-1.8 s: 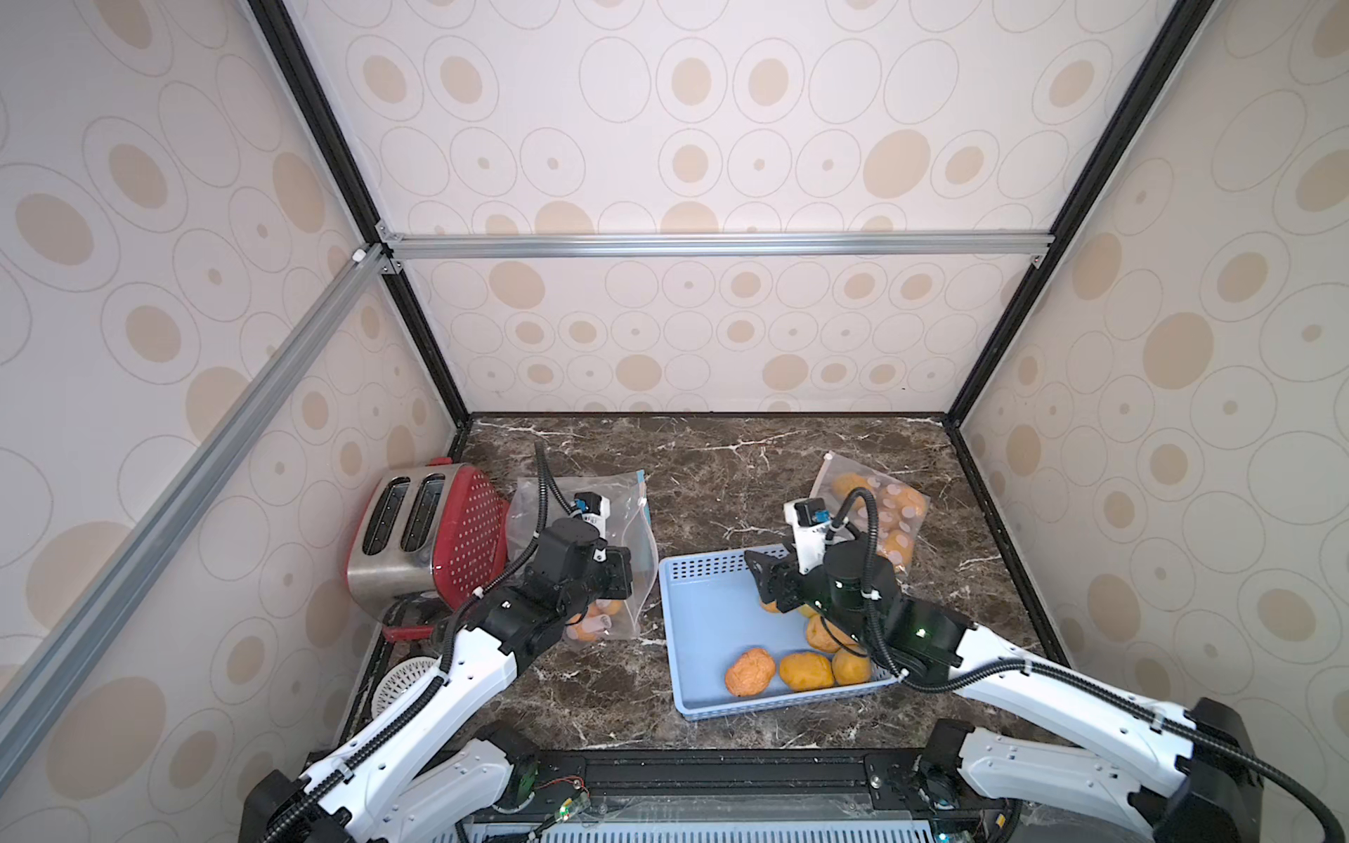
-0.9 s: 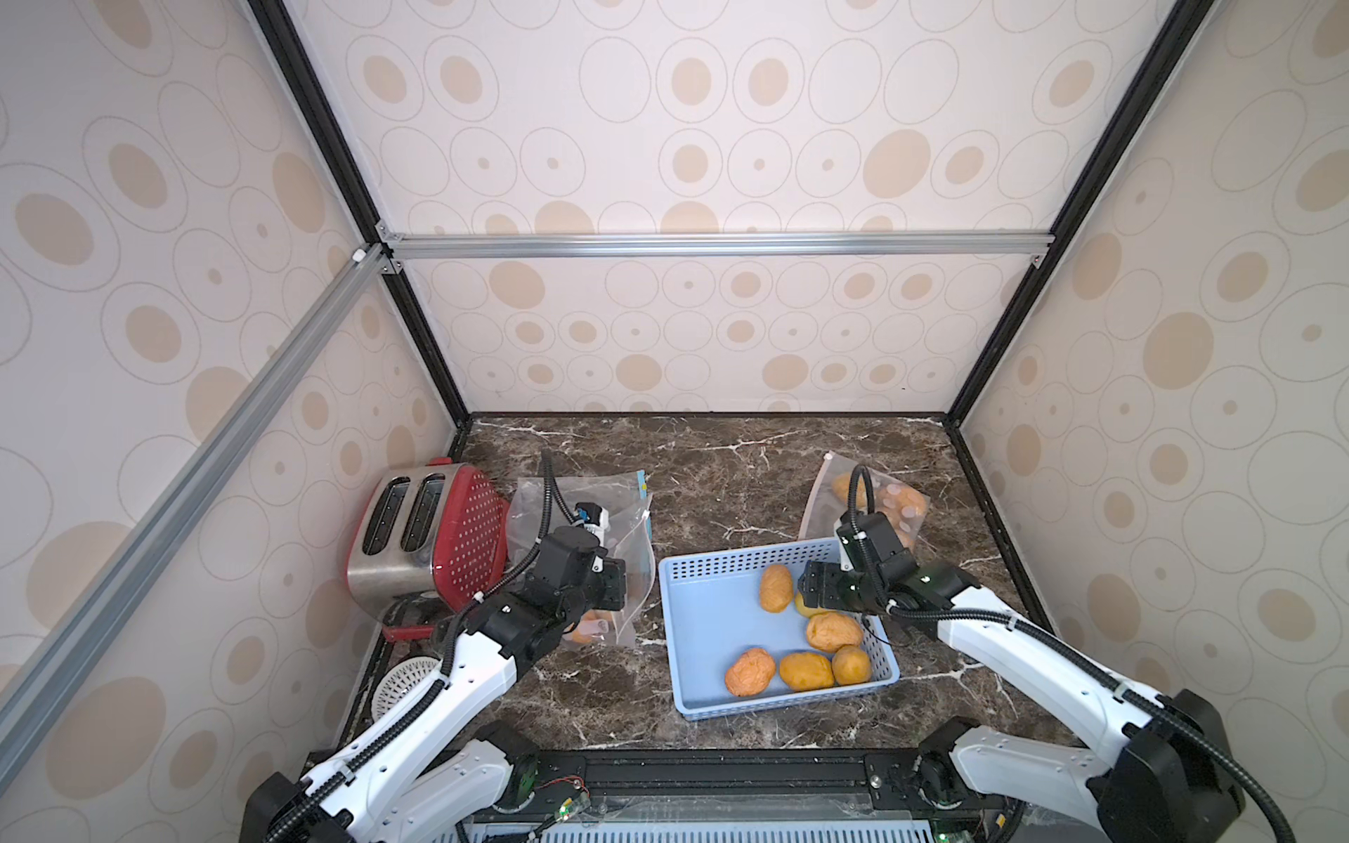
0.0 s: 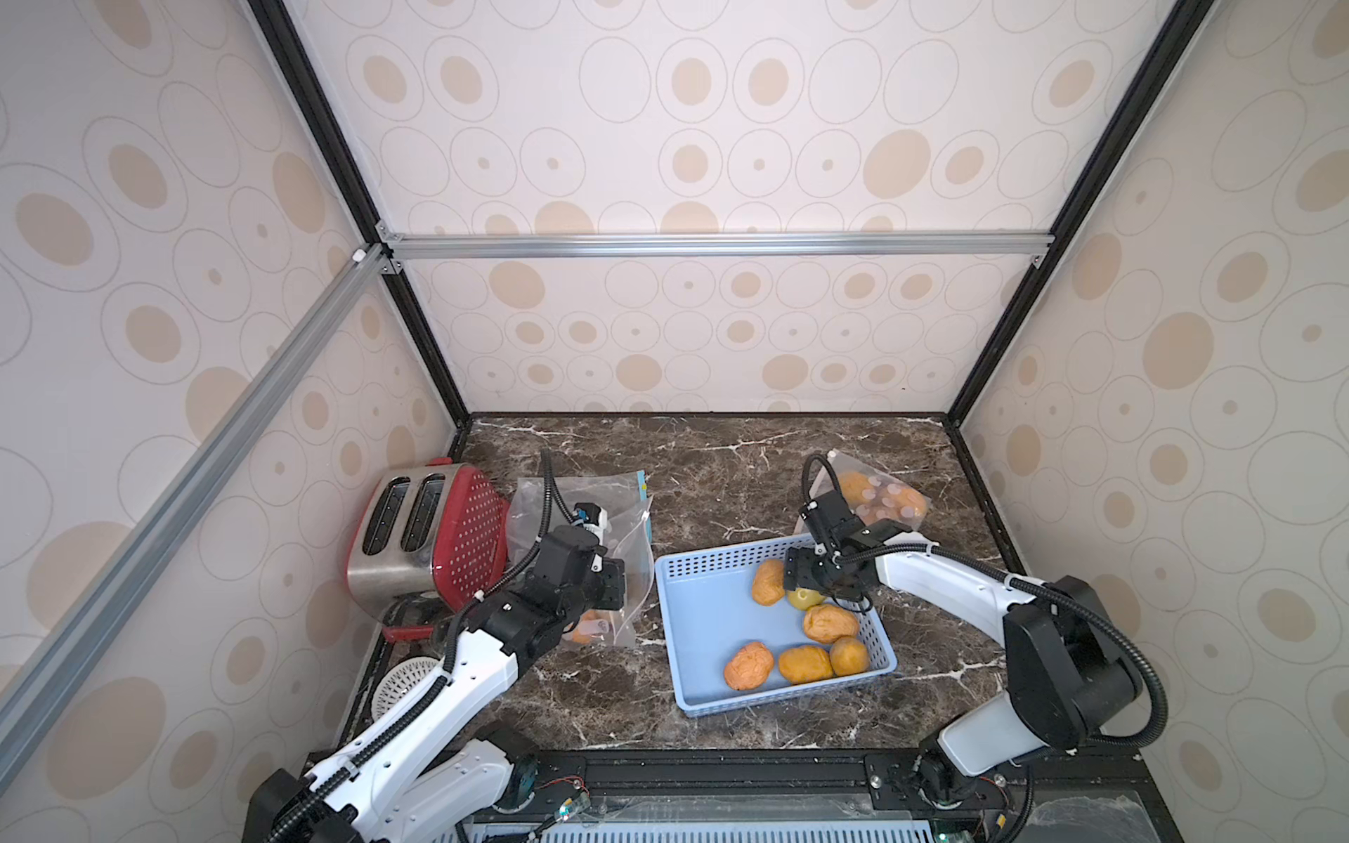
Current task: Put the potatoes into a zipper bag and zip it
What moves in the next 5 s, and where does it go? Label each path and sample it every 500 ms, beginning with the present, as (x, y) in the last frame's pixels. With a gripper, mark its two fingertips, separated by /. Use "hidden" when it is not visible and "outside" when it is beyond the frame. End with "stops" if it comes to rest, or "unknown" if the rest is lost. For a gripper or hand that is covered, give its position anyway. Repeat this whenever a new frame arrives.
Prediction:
yellow-green potato: (805, 592) (776, 590) (750, 599) (756, 596) (760, 594) (760, 593) (761, 593) (765, 594) (734, 581) (678, 559) (643, 548)
orange oval potato: (769, 582) (733, 580) (706, 586) stops
robot's right gripper: (787, 576)/(831, 586) (759, 578)/(799, 582) (729, 590)/(770, 584) (731, 584)/(776, 579) (739, 581)/(788, 576) (741, 570)/(790, 574) (740, 578)/(781, 587) (743, 578)/(777, 584) (744, 565)/(777, 570) (664, 543)/(692, 540) (628, 527)/(652, 524)

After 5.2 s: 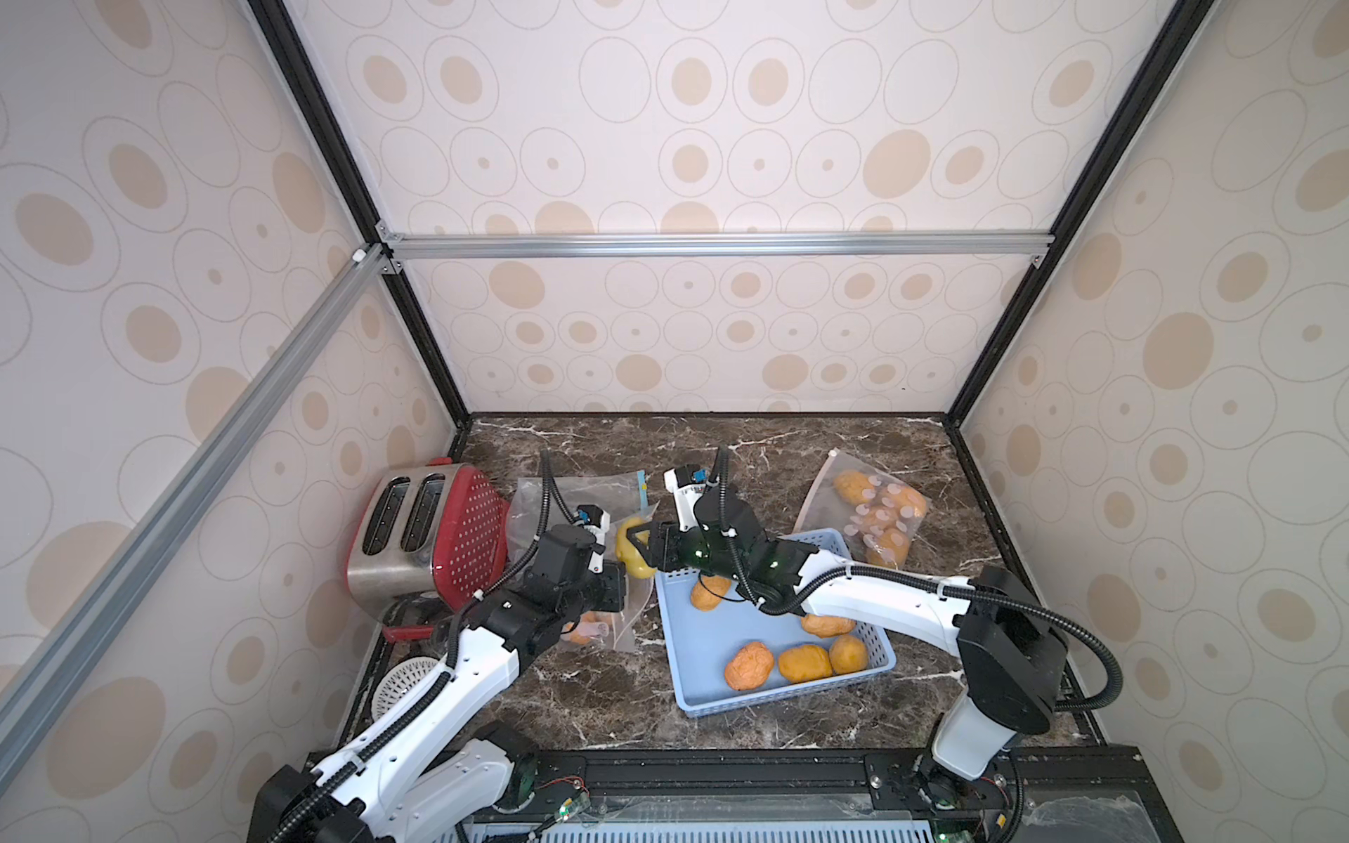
yellow-green potato: (634, 546) (632, 577) stops
robot's right gripper: (626, 528)/(646, 525) (636, 536)/(652, 533) (667, 534)/(688, 527) (741, 565)/(769, 556) (781, 604)/(813, 592) (768, 634)/(804, 618) (716, 596)/(758, 598) (695, 574)/(735, 585) (699, 584)/(738, 588) (707, 593)/(746, 589) (706, 588)/(734, 584)

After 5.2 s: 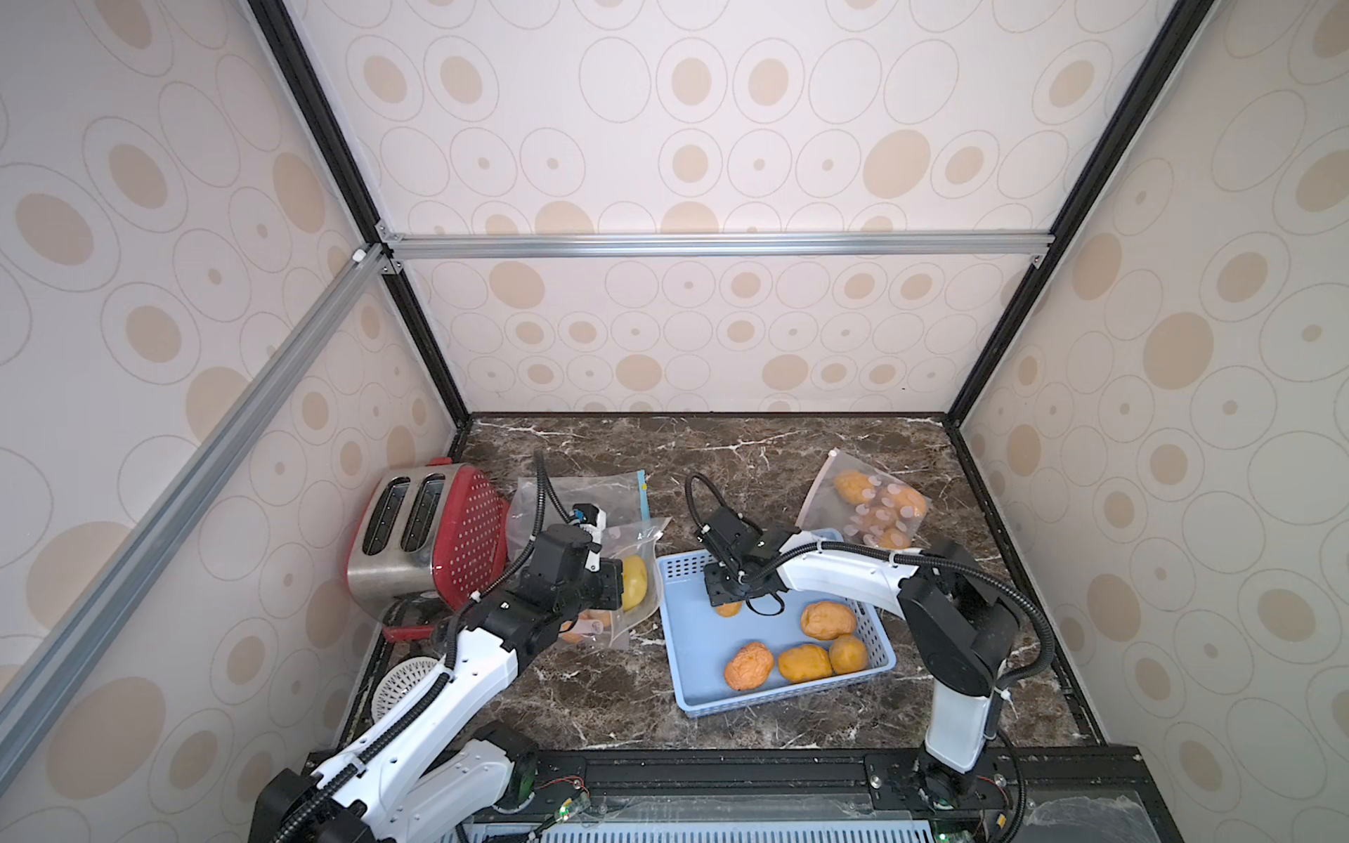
yellow-green potato: (630, 582) (630, 582) (630, 582) (630, 582) (627, 583) (623, 584) (627, 575) (634, 563) (637, 585) (647, 607) (648, 607)
orange oval potato: (725, 596) (727, 575) (675, 562) (641, 559) (639, 568) (637, 583) (636, 585) (635, 578) (635, 606) (643, 626) (645, 628)
clear bag with pink zipper: (607, 584) (607, 584) (607, 584) (607, 584) (607, 584) (607, 584) (614, 584) (624, 584) (623, 619) (626, 641) (628, 643)
robot's left gripper: (616, 568)/(618, 568) (616, 569)/(618, 569) (616, 569)/(618, 569) (616, 569)/(618, 569) (616, 569)/(618, 569) (616, 568)/(618, 568) (617, 568)/(618, 568) (613, 553)/(614, 553) (619, 584)/(620, 584) (630, 603)/(631, 604) (636, 605)/(637, 606)
robot's right gripper: (709, 587)/(732, 584) (713, 569)/(736, 565) (640, 546)/(661, 539) (626, 553)/(646, 549) (625, 561)/(646, 557) (619, 561)/(651, 557) (645, 553)/(676, 544) (682, 571)/(706, 546) (683, 593)/(696, 554) (697, 593)/(703, 558) (697, 592)/(700, 554)

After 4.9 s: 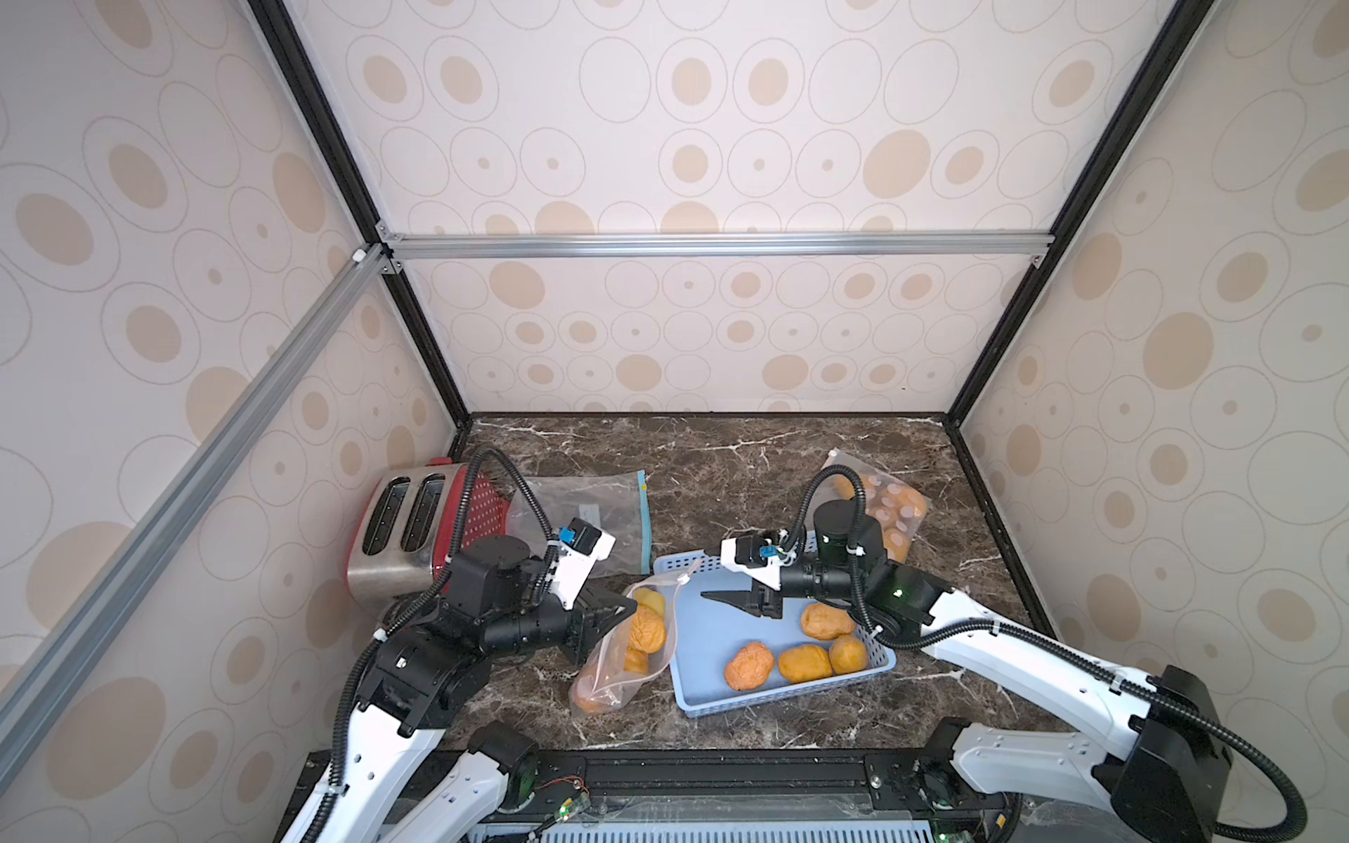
yellow-green potato: (647, 607) (649, 609) (651, 611) (673, 600) (720, 588) (766, 584) (768, 583) (764, 584) (771, 605) (774, 611) (778, 615)
orange oval potato: (645, 628) (646, 630) (647, 632) (676, 623) (715, 607) (739, 596) (736, 592) (730, 587) (736, 603) stops
clear bag with pink zipper: (628, 643) (628, 645) (628, 647) (655, 634) (692, 612) (714, 598) (713, 595) (718, 591) (723, 607) (727, 611) (733, 615)
robot's left gripper: (636, 605)/(636, 606) (637, 605)/(638, 606) (637, 607)/(638, 607) (606, 554)/(637, 575) (642, 468)/(677, 497) (719, 499)/(743, 535) (728, 548)/(740, 572) (726, 567)/(727, 568) (730, 582)/(731, 583) stops
robot's right gripper: (701, 592)/(704, 553) (689, 589)/(689, 562) (687, 583)/(687, 574) (703, 560)/(703, 560) (750, 517)/(750, 517) (763, 539)/(763, 539) (758, 551)/(758, 551) (762, 595)/(773, 565) (757, 584)/(762, 563) (757, 589)/(761, 572) (763, 581)/(763, 581)

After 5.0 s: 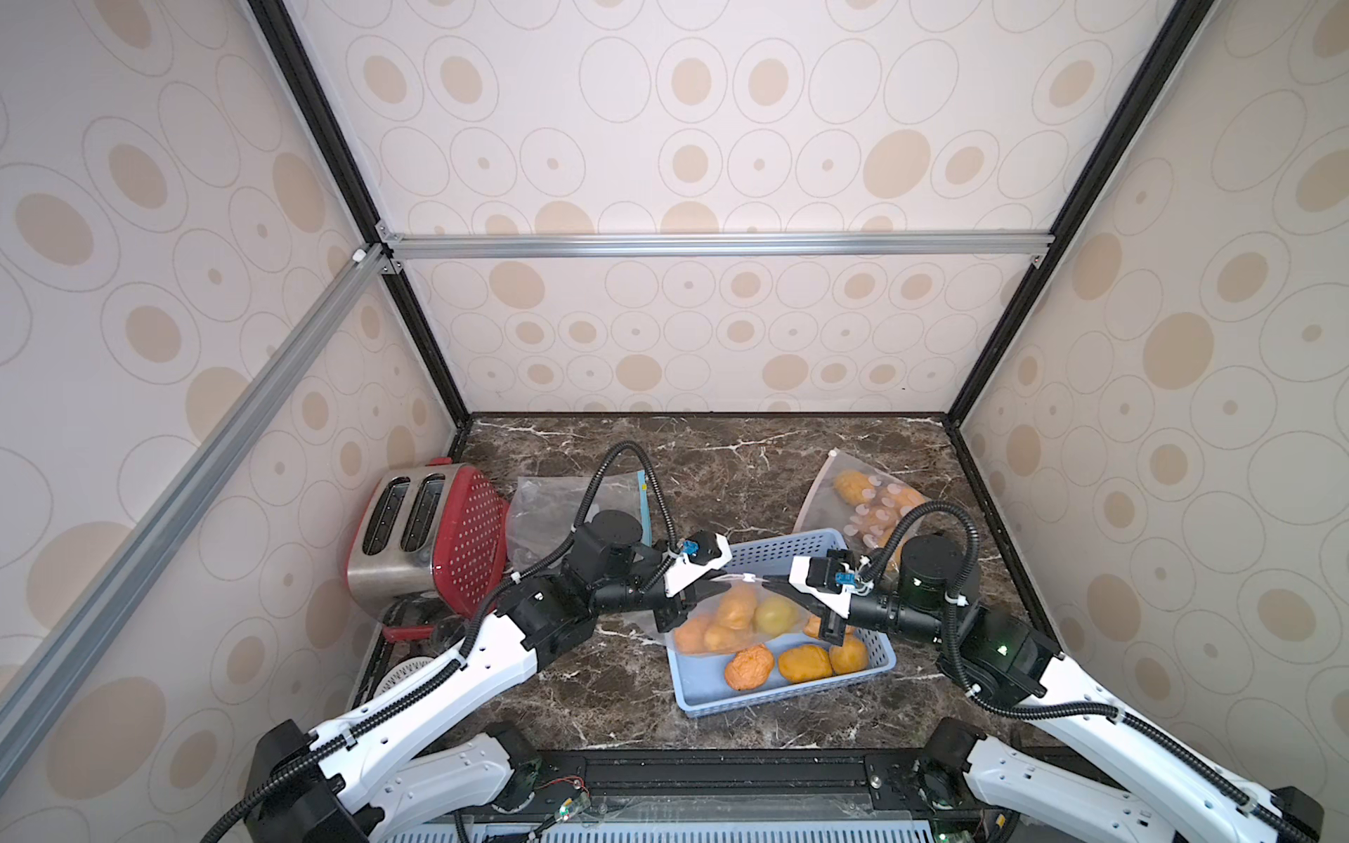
yellow-green potato: (778, 615) (776, 626) (775, 635) (771, 636) (771, 636) (772, 634) (782, 629) (804, 625) (827, 620) (849, 613) (855, 611)
orange oval potato: (738, 609) (738, 613) (737, 618) (735, 622) (733, 624) (734, 622) (745, 617) (767, 610) (793, 604) (814, 599) (819, 596)
clear bag with pink zipper: (733, 615) (735, 619) (736, 623) (738, 626) (738, 626) (739, 624) (747, 619) (765, 612) (783, 605) (799, 599) (803, 596)
robot's left gripper: (726, 577)/(729, 588) (714, 545)/(732, 590) (731, 554)/(742, 595) (748, 583)/(750, 607) (752, 597)/(752, 603) (749, 590)/(749, 595) (738, 582)/(739, 588) (728, 572)/(729, 578) stops
robot's right gripper: (763, 581)/(763, 581) (763, 590)/(763, 590) (758, 598)/(758, 598) (756, 601)/(756, 601) (755, 601)/(755, 601) (758, 595)/(758, 595) (773, 585)/(773, 585) (807, 569)/(807, 569) (848, 556)/(848, 556) (873, 546)/(873, 546) (878, 543)/(878, 543)

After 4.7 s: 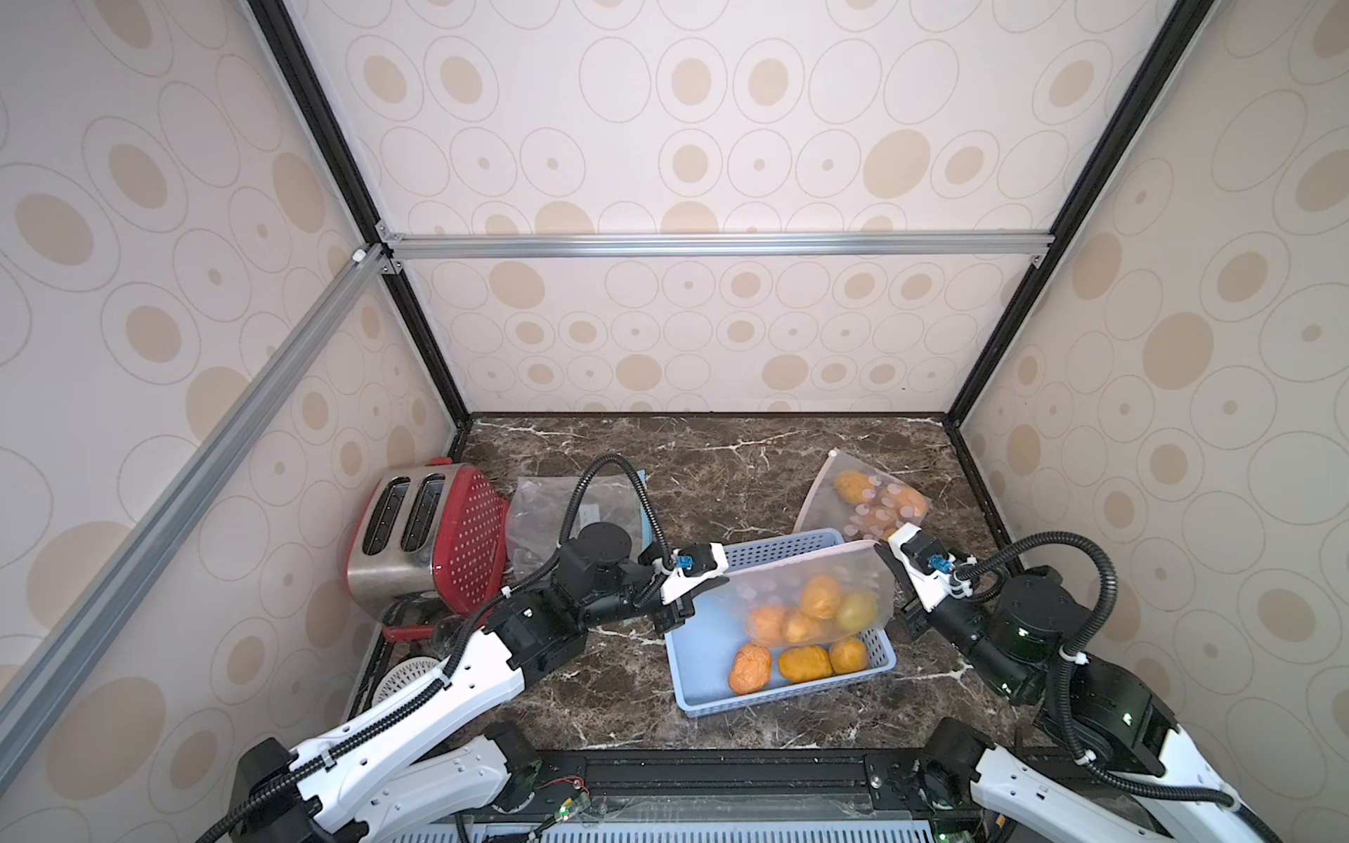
yellow-green potato: (856, 611) (854, 611) (854, 611) (826, 607) (877, 540) (925, 478) hidden hidden hidden hidden hidden
orange oval potato: (820, 596) (818, 596) (818, 594) (790, 592) (850, 515) (906, 443) hidden hidden hidden hidden hidden
clear bag with pink zipper: (803, 596) (803, 596) (801, 596) (780, 594) (849, 508) (912, 431) (898, 471) (890, 485) stops
robot's left gripper: (723, 571)/(724, 576) (721, 570)/(723, 575) (720, 569)/(722, 574) (689, 529)/(714, 576) (667, 507)/(699, 550) (668, 507)/(701, 551) (671, 509)/(703, 553) (665, 507)/(701, 553) (620, 482)/(667, 504) (640, 495)/(675, 501) (641, 511)/(658, 512)
robot's right gripper: (879, 543)/(879, 543) (879, 543)/(879, 543) (872, 550)/(872, 550) (815, 545)/(815, 545) (827, 442)/(827, 442) (936, 400)/(936, 400) (827, 505)/(827, 505) (796, 485)/(827, 470) (789, 523)/(816, 511) (791, 534)/(816, 523) (786, 539)/(810, 528)

